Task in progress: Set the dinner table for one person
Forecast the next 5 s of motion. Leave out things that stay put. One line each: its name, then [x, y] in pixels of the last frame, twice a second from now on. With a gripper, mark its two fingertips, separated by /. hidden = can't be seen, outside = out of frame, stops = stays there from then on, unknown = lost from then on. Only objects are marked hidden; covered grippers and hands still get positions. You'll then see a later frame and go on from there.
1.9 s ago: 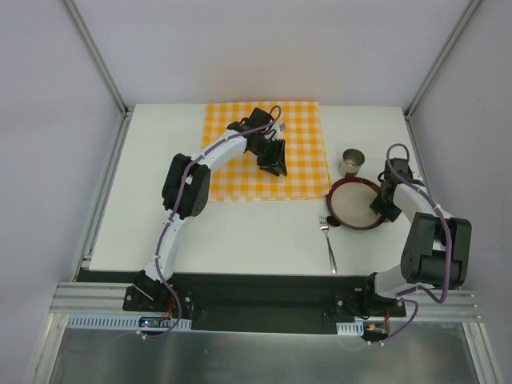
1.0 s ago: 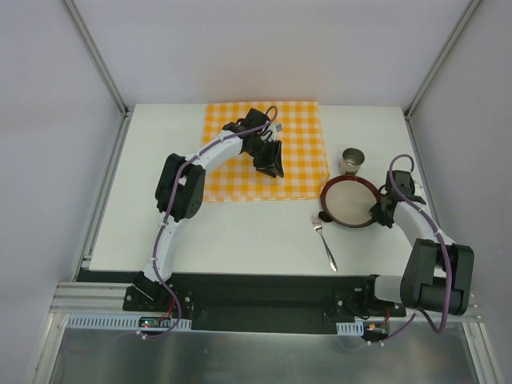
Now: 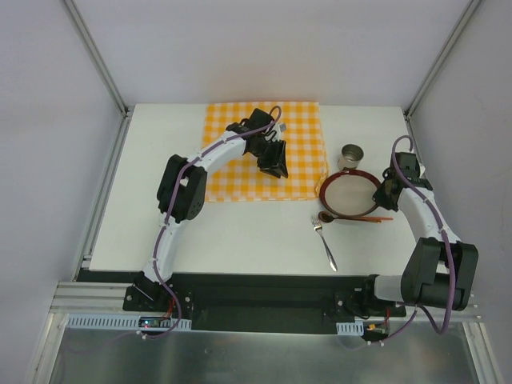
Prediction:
robot's left gripper: [281, 176]/[288, 176] [285, 175]/[292, 175] [300, 184]/[306, 184] [306, 189]/[312, 189] [309, 191]/[315, 191] [315, 187]/[320, 187] [314, 190]/[319, 190] [309, 187]/[314, 187] stops
robot's right gripper: [379, 203]/[379, 203] [373, 204]/[373, 204] [371, 206]/[371, 206] stops

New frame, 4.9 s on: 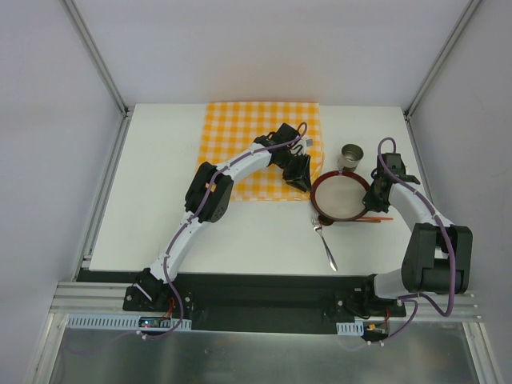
robot's left gripper: [307, 190]/[312, 190] [308, 190]/[312, 190] [312, 193]/[316, 193] [312, 193]/[315, 192] [313, 193]/[316, 193] [316, 195]/[319, 194] [317, 195]/[318, 195] [314, 194]/[315, 194] [310, 192]/[311, 192] [308, 188]/[308, 188] [307, 187]/[308, 187]
robot's right gripper: [369, 208]/[369, 208] [368, 209]/[369, 209] [368, 209]/[368, 209] [368, 209]/[368, 209] [368, 209]/[368, 209] [369, 209]/[369, 209] [370, 212]/[370, 212] [368, 211]/[368, 211] [363, 209]/[363, 209] [361, 205]/[361, 205] [365, 198]/[365, 198]

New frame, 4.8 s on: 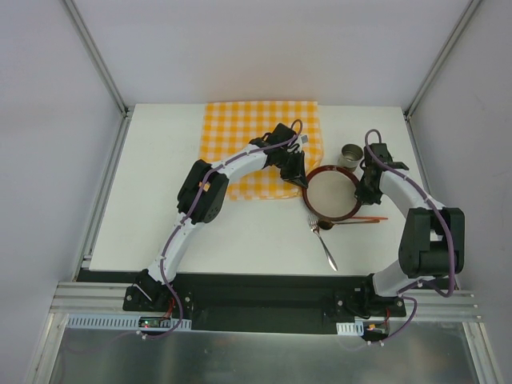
red-rimmed plate: [332, 193] [331, 195] [330, 197] [330, 198] [330, 198] [330, 197] [331, 196] [332, 196] [335, 192] [336, 186] [322, 179]
robot's left gripper: [308, 186]/[308, 186] [307, 187]/[307, 187] [306, 187]/[307, 187] [306, 188]/[306, 188] [306, 188]/[306, 188] [305, 188]/[305, 188] [303, 187]/[304, 187] [307, 189]/[308, 189] [310, 187]/[311, 187] [309, 180]/[310, 180] [295, 176]/[296, 176]
robot's right gripper: [363, 202]/[363, 202] [365, 199]/[365, 199] [364, 206]/[369, 209] [367, 201]/[372, 205] [354, 204]/[359, 209] [354, 208]/[354, 208] [354, 207]/[354, 207] [361, 204]/[361, 204] [365, 200]/[365, 200] [366, 193]/[366, 193] [351, 184]/[351, 184]

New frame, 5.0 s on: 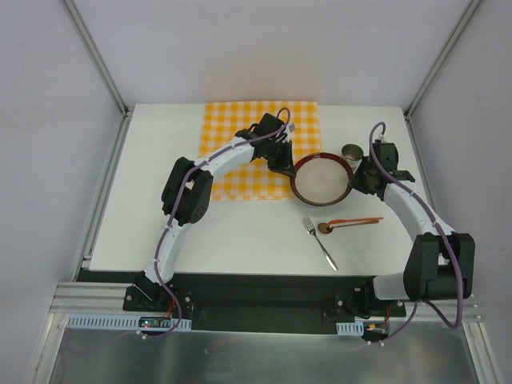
red-rimmed plate: [322, 179] [300, 167] [283, 161] [270, 158] [267, 157] [265, 155] [265, 155] [265, 155] [265, 158] [266, 160] [266, 165]
robot's left gripper: [295, 176]/[296, 176] [273, 168]/[274, 168] [254, 161]/[255, 161] [245, 159]/[245, 159] [240, 155]/[240, 155] [235, 157]/[244, 153] [233, 154]/[242, 151] [233, 158]/[233, 158] [228, 168]/[228, 167] [227, 171]/[228, 171] [227, 178]/[227, 178]
robot's right gripper: [351, 184]/[351, 184] [327, 170]/[327, 170] [308, 161]/[308, 161] [298, 159]/[298, 159] [292, 155]/[293, 155] [290, 155]/[298, 157] [303, 148]/[306, 149] [307, 162]/[307, 162] [306, 170]/[306, 170] [306, 176]/[306, 176] [308, 185]/[308, 185]

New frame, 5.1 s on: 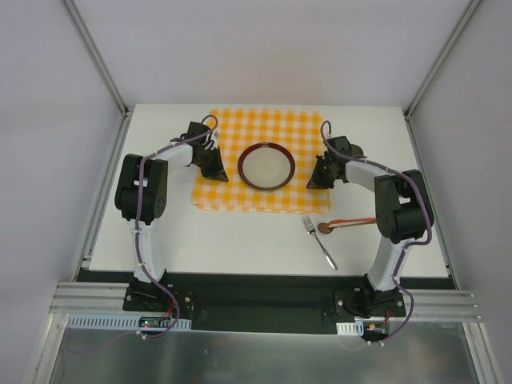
red-rimmed plate: [266, 166] [268, 174] [267, 181] [267, 184] [267, 188] stops
yellow checkered placemat: [263, 161] [265, 169] [263, 176] [263, 179] stops
robot's left gripper: [227, 180]/[228, 180] [228, 190]/[229, 190] [228, 198]/[229, 198] [228, 201]/[228, 201] [227, 205]/[227, 205] [225, 207]/[226, 207] [227, 199]/[230, 198] [232, 183]/[238, 182] [235, 185]/[240, 184] stops
robot's right gripper: [308, 186]/[308, 186] [310, 195]/[310, 195] [309, 201]/[309, 201] [310, 203]/[310, 203] [313, 209]/[313, 209] [315, 211]/[315, 211] [320, 192]/[324, 193] [305, 185]/[313, 187] [301, 177]/[308, 178] [298, 182]/[305, 183] [297, 182]/[304, 183]

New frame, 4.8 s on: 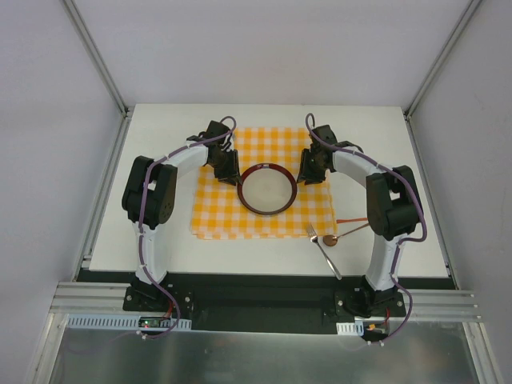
robot's left gripper: [237, 184]/[242, 183] [239, 181]/[241, 181] [240, 181]/[242, 181] [240, 182]/[242, 181] [241, 182]/[242, 182] [240, 182]/[240, 182] [238, 179]/[239, 179] [237, 175]/[237, 175] [236, 175]/[237, 175] [236, 174]/[239, 174] [234, 173]/[240, 172]
robot's right gripper: [298, 182]/[304, 183] [295, 180]/[301, 182] [294, 180]/[300, 181] [293, 186]/[300, 187] [294, 188]/[294, 188] [294, 184]/[294, 184] [294, 181]/[294, 181] [291, 179]/[291, 179] [291, 179]/[291, 179] [289, 178]/[294, 179] [294, 174]/[300, 174]

